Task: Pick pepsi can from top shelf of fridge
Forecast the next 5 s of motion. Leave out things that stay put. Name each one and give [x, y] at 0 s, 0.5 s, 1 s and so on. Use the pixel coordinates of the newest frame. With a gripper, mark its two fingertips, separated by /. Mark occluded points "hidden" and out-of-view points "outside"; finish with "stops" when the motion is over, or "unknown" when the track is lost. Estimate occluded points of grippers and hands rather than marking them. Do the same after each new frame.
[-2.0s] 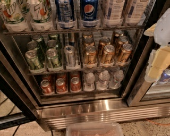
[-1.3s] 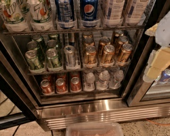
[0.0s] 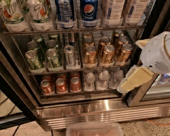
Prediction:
robot gripper with yellow fingers: [119, 91]/[136, 43] [97, 89]/[116, 40] [67, 85]/[88, 34] [60, 84]/[83, 32] [52, 82]/[78, 30] [42, 76]/[75, 26] [32, 62]/[73, 13] [35, 53]/[81, 7] [36, 48]/[89, 6] [37, 45]/[92, 7] [40, 38]/[93, 5]

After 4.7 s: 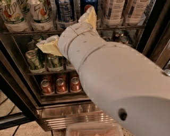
robot gripper with yellow fingers: [37, 44]/[92, 7] [41, 35]/[94, 4] [46, 26]/[95, 2] [52, 19]/[96, 0] [56, 17]/[96, 0] [53, 19]/[93, 0] [46, 21]/[90, 0] [41, 21]/[88, 0] [41, 18]/[86, 0] [43, 16]/[81, 0] [45, 16]/[79, 1]

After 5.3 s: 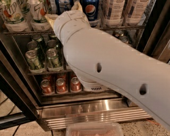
robot gripper with yellow fingers: [45, 15]/[77, 2] [48, 15]/[77, 3] [51, 14]/[77, 4] [53, 12]/[80, 1] [53, 10]/[82, 0] [53, 11]/[80, 0] [53, 12]/[79, 0] [53, 11]/[78, 0] [54, 10]/[77, 0] [53, 11]/[76, 0] [52, 10]/[75, 0]

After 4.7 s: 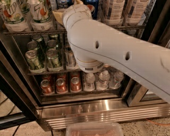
blue pepsi can: [66, 8] [65, 8] [64, 7] [64, 5] [64, 3] [57, 4] hidden hidden [70, 6] [91, 11] [98, 12]
robot gripper with yellow fingers: [53, 11]/[76, 0] [51, 10]/[75, 0] [50, 8]/[75, 0] [50, 5]/[74, 0] [50, 3]/[74, 0] [38, 1]/[66, 0] [33, 0]/[63, 0] [39, 1]/[64, 0] [59, 3]/[70, 0] [78, 7]/[86, 1] [84, 8]/[91, 1]

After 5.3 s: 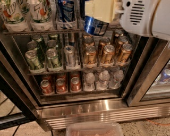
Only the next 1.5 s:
blue pepsi can: [99, 11] [102, 17] [101, 26] [100, 33]
robot gripper with yellow fingers: [86, 8]/[92, 1] [87, 16]/[93, 8] [86, 26]/[92, 18] [86, 33]/[92, 25]

